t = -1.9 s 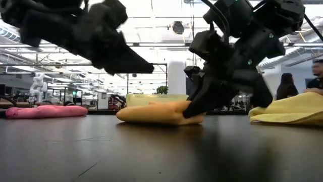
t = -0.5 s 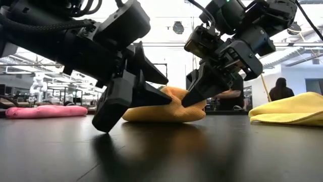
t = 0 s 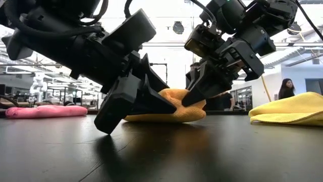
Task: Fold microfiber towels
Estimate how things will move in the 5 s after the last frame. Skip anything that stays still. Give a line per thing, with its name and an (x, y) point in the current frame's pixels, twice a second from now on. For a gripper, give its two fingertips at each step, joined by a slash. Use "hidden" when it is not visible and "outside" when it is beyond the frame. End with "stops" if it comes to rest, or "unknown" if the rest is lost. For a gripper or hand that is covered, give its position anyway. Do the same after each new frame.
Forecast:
orange microfiber towel: (166, 108) (166, 109) (166, 110) (166, 104) (167, 105) (168, 112) (170, 113) (171, 114) (168, 115) (165, 115) (165, 113)
left gripper: (176, 109)/(172, 93) (176, 106)/(172, 97) (176, 107)/(171, 98) (178, 95)/(173, 90) (176, 97)/(172, 90) (170, 109)/(169, 95) (164, 104)/(165, 95) (158, 99)/(161, 95) (161, 97)/(164, 93) (164, 94)/(167, 90) (145, 112)/(152, 111)
right gripper: (182, 105)/(184, 99) (189, 98)/(182, 94) (197, 100)/(180, 87) (190, 120)/(182, 94) (181, 114)/(187, 96) (186, 122)/(190, 103) (196, 114)/(194, 100) (206, 107)/(197, 98) (203, 107)/(196, 100) (199, 107)/(194, 103) (202, 106)/(193, 92)

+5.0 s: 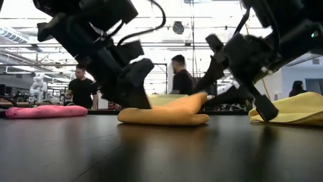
orange microfiber towel: (165, 113) (163, 113) (164, 114) (165, 114) (165, 115) (164, 114) (162, 114) (155, 114) (152, 114) stops
left gripper: (145, 112)/(152, 111) (134, 104)/(149, 103) (140, 102)/(154, 101) (145, 100)/(159, 98) (139, 103)/(153, 102) (138, 100)/(151, 98) (149, 103)/(162, 99) (141, 112)/(155, 111) (138, 112)/(151, 111) stops
right gripper: (202, 106)/(193, 92) (198, 93)/(196, 90) (196, 92)/(194, 89) (193, 91)/(191, 88) (194, 99)/(192, 95) (193, 96)/(190, 93) (192, 98)/(190, 95) (193, 105)/(189, 100) (198, 107)/(189, 98) (196, 112)/(185, 98) (195, 117)/(180, 99)

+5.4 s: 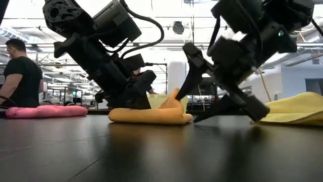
orange microfiber towel: (152, 112) (153, 113) (154, 114) (153, 114) (168, 90) (164, 95) (160, 100) (161, 105) (162, 107) stops
left gripper: (138, 113)/(152, 112) (139, 113)/(153, 111) (140, 113)/(154, 111) (144, 108)/(156, 107) (119, 81)/(130, 80) (111, 84)/(123, 84) (103, 87)/(116, 89) (111, 89)/(121, 90) (115, 90)/(125, 93) (118, 87)/(125, 88) (121, 84)/(125, 83)
right gripper: (194, 121)/(176, 99) (192, 122)/(176, 103) (191, 123)/(176, 106) (189, 112)/(181, 108) (192, 70)/(194, 63) (178, 80)/(178, 75) (165, 90)/(163, 87) (175, 101)/(169, 99) (178, 98)/(171, 92) (174, 101)/(168, 97) (170, 104)/(164, 102)

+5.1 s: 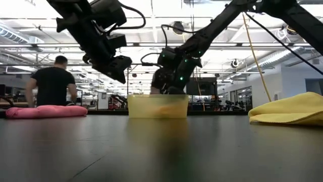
orange microfiber towel: (163, 108) (164, 108) (169, 108) stops
translucent yellow plastic bin: (158, 106) (159, 106) (165, 106) stops
left gripper: (122, 83)/(125, 82) (126, 83)/(129, 81) (127, 83)/(130, 82) (129, 83)/(132, 82) (130, 82)/(133, 80) (124, 81)/(127, 79) (107, 80)/(111, 78) (91, 80)/(94, 77) outside outside outside
right gripper: (169, 105)/(164, 103) (173, 105)/(168, 103) (166, 97)/(163, 94) (175, 105)/(171, 103) (176, 104)/(171, 102) (181, 101)/(176, 98) (193, 94)/(189, 91) (205, 88)/(202, 84) (211, 87)/(209, 83) (214, 89)/(212, 85) (215, 89)/(213, 85)

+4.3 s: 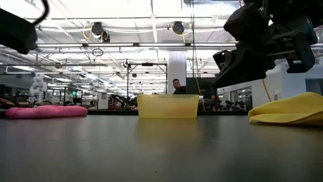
blue microfiber towel: hidden hidden (25, 70) (116, 84) (124, 97) (129, 111) (129, 111) (131, 108) (144, 93) (157, 78) (133, 84)
left gripper: outside outside (68, 28)/(73, 24) (87, 19)/(92, 17) (35, 34)/(41, 29) (0, 83)/(3, 79) (24, 83)/(37, 84) (43, 82)/(65, 87) outside outside outside
right gripper: (213, 88)/(211, 85) (215, 90)/(213, 86) (214, 87)/(212, 83) (215, 89)/(213, 85) (209, 80)/(207, 77) (209, 80)/(207, 76) (208, 81)/(206, 78) (208, 82)/(205, 79) (211, 82)/(208, 78) (213, 81)/(211, 78) (207, 85)/(205, 81)

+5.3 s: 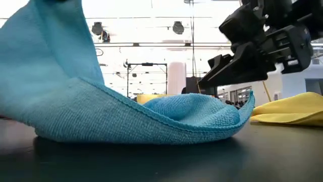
blue microfiber towel: (103, 97) (96, 97) (95, 97) (134, 71) (115, 39) (149, 63) (152, 81) (146, 94) (139, 106) (134, 116) (134, 116)
left gripper: (60, 2)/(66, 0) outside outside outside outside outside outside outside outside (76, 89)/(80, 85) (75, 89)/(79, 85)
right gripper: (200, 88)/(198, 84) (225, 101)/(203, 99) (211, 111)/(201, 102) (184, 36)/(182, 32) outside outside outside outside outside (231, 105)/(219, 98) (229, 99)/(213, 96)

